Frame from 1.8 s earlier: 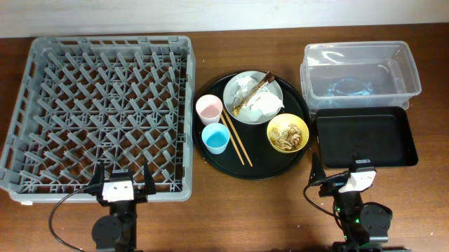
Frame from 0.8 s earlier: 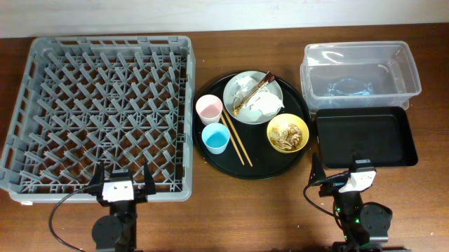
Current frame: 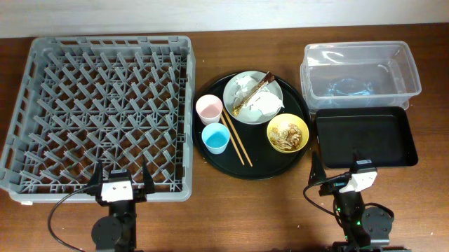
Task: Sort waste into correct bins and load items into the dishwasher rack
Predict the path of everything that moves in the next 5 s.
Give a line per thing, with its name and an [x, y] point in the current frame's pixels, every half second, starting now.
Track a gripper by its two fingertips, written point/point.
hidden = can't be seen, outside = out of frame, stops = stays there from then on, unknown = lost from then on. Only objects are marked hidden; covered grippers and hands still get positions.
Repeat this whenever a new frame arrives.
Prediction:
gold and brown wrapper: [253, 93] [253, 93] [253, 93] [253, 93] [253, 93] [253, 93] [253, 103] [311, 73] [341, 67] [334, 75] hidden
crumpled white napkin: [258, 97] [258, 97] [258, 97] [258, 97] [258, 97] [258, 97] [258, 102] [313, 68] [347, 70] [343, 83] hidden
robot's left gripper: [102, 162]/[142, 158] [84, 155]/[130, 149] [71, 116]/[121, 113] [104, 75]/[143, 82] [108, 79]/[146, 86] [109, 84]/[147, 90] [109, 84]/[147, 90] [109, 84]/[147, 90] [109, 84]/[147, 90] [109, 84]/[147, 90] [94, 81]/[137, 83]
robot's right gripper: [315, 152]/[351, 148] [325, 145]/[366, 138] [325, 112]/[365, 107] [278, 52]/[306, 46] [237, 63]/[269, 69] [241, 80]/[271, 86] [251, 96]/[265, 98] [272, 64]/[273, 65] [354, 57]/[371, 69] [331, 47]/[360, 60] [288, 82]/[316, 85]

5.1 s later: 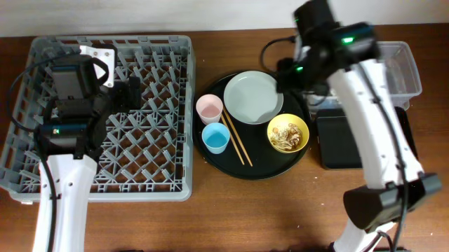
yellow bowl: [288, 133] [288, 133] [290, 134] [325, 123] [344, 122] [350, 119] [353, 116] [340, 115] [304, 121] [282, 142] [278, 140]
food scraps: [286, 137] [286, 137] [288, 138] [325, 128] [348, 132] [349, 141] stops
robot's right gripper: [276, 87]/[299, 88] [266, 141]/[276, 140] [271, 145]/[273, 145] [287, 120]/[287, 120] [341, 115]/[341, 115] [347, 110]/[347, 110] [361, 109]/[360, 109] [345, 105]/[345, 105] [285, 116]/[285, 116] [262, 144]/[276, 143] [232, 113]/[250, 112]

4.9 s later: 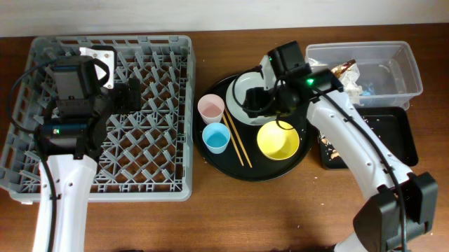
blue cup: [216, 138] [216, 138] [217, 136] [215, 110] [206, 77] [196, 81] hidden hidden [163, 133] [165, 140] [167, 139]
robot's left gripper: [91, 83]/[134, 84] [113, 85]/[152, 89] [125, 95]/[155, 78] [158, 75]/[172, 65] [204, 90]/[201, 81] [189, 72]/[187, 71] [125, 23]/[121, 13] [141, 69]/[164, 63] [156, 109]/[179, 108] [154, 148]/[177, 147] [153, 152]/[179, 151]
robot's right gripper: [244, 108]/[263, 107] [223, 131]/[235, 131] [228, 132]/[230, 132] [262, 76]/[262, 76] [210, 80]/[210, 79] [212, 80]/[223, 79] [244, 78]/[260, 86] [248, 84]/[268, 91] [249, 87]/[270, 94] [249, 87]/[270, 95] [247, 90]/[268, 97]

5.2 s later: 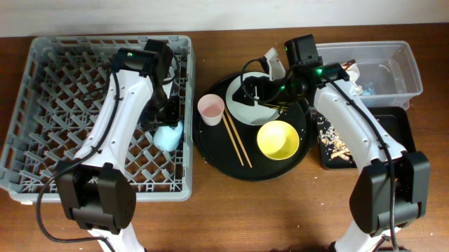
pink cup: [211, 109] [211, 109] [215, 112] [211, 55] [201, 55] [190, 55] [186, 56] [166, 87] [156, 119] [163, 145] [166, 161]
robot's left gripper: [159, 130]/[175, 129] [158, 96]/[183, 91] [152, 84]/[174, 75] [191, 60]/[194, 58] [194, 57]/[191, 57] [193, 57]/[191, 57] [193, 57]/[191, 57] [154, 79]/[172, 76] [139, 121]/[166, 120] [154, 155]/[177, 153] [153, 159]/[176, 158]
robot's right gripper: [235, 98]/[258, 102] [218, 101]/[238, 101] [229, 112]/[229, 112] [225, 54]/[225, 54] [205, 55]/[205, 55] [204, 52]/[204, 52] [200, 56]/[201, 56] [233, 67]/[249, 77] [249, 79]/[273, 89] stops

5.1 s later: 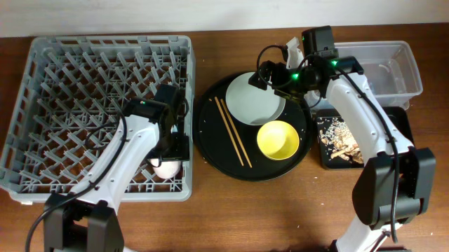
yellow bowl: [278, 140] [278, 140] [278, 140] [276, 140] [269, 138] [264, 130] [224, 89] [138, 50] [160, 63] [172, 74] [174, 78]
robot's left gripper: [147, 160]/[181, 158] [158, 101]/[197, 96] [187, 97]/[222, 95] [188, 94]/[223, 91] [199, 96]/[232, 94] [242, 134]/[254, 138] [187, 70]/[187, 70] [132, 49]/[132, 49] [149, 54]/[151, 55] [171, 68]/[193, 74] [223, 76]/[243, 82]
robot's right gripper: [250, 81]/[274, 91] [261, 96]/[284, 105] [290, 125]/[310, 129] [293, 143]/[302, 144] [289, 123]/[304, 126] [333, 88]/[354, 97] [333, 84]/[354, 92] stops

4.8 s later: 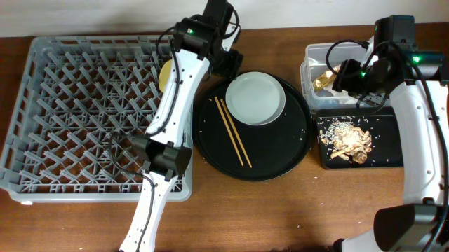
pale grey plate: [255, 99] [257, 100] [240, 74] [148, 46] [130, 51] [134, 65] [136, 70] stops
robot's left gripper: [215, 64]/[238, 71] [228, 93]/[239, 96] [228, 75]/[228, 75] [82, 33]/[82, 33] [110, 50]/[110, 50] [172, 55]/[199, 54] [229, 112]/[250, 112] [231, 118]/[246, 116] [230, 112]/[242, 111] [225, 114]/[237, 112] [227, 109]/[238, 108]
robot's right gripper: [334, 84]/[356, 92] [334, 84]/[356, 92] [334, 83]/[356, 92] [334, 83]/[356, 91] [334, 83]/[356, 92] [334, 83]/[357, 92] [328, 84]/[363, 98] stops

